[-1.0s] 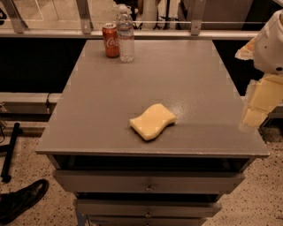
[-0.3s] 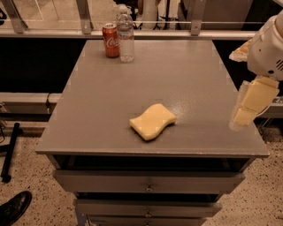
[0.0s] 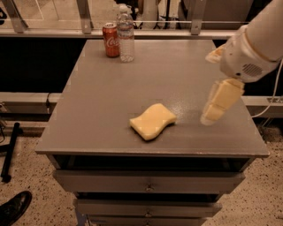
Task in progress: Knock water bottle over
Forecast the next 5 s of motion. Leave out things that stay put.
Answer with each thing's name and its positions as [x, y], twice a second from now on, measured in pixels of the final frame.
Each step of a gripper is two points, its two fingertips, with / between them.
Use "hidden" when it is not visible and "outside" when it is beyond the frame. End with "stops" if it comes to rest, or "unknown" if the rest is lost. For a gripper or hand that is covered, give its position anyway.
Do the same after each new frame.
clear plastic water bottle: [126, 35] [126, 35] [126, 35] [126, 35] [126, 35] [126, 35] [126, 35] [127, 33] [129, 32] [133, 32] [140, 28]
robot gripper with yellow fingers: [205, 122]/[207, 58] [162, 93]/[172, 36] [144, 81]/[161, 28] [139, 78]/[160, 28] [130, 72]/[157, 26] [122, 58]/[152, 25] [117, 46]/[148, 21] [117, 39]/[133, 25] [122, 38]/[128, 29] [126, 38]/[132, 29] [134, 36]/[139, 26]

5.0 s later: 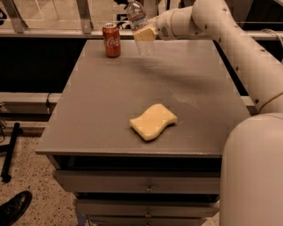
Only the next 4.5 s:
clear plastic water bottle: [140, 28] [151, 29] [154, 42] [153, 56] [148, 64] [144, 70] [141, 73] stops
robot gripper with yellow fingers: [134, 36]/[139, 26] [147, 39]/[148, 28] [155, 52]/[152, 37] [157, 64]/[151, 46] [155, 71]/[145, 52] [153, 77]/[139, 56] [155, 83]/[129, 54] [156, 87]/[123, 53] [156, 87]/[122, 53] [165, 85]/[148, 41]

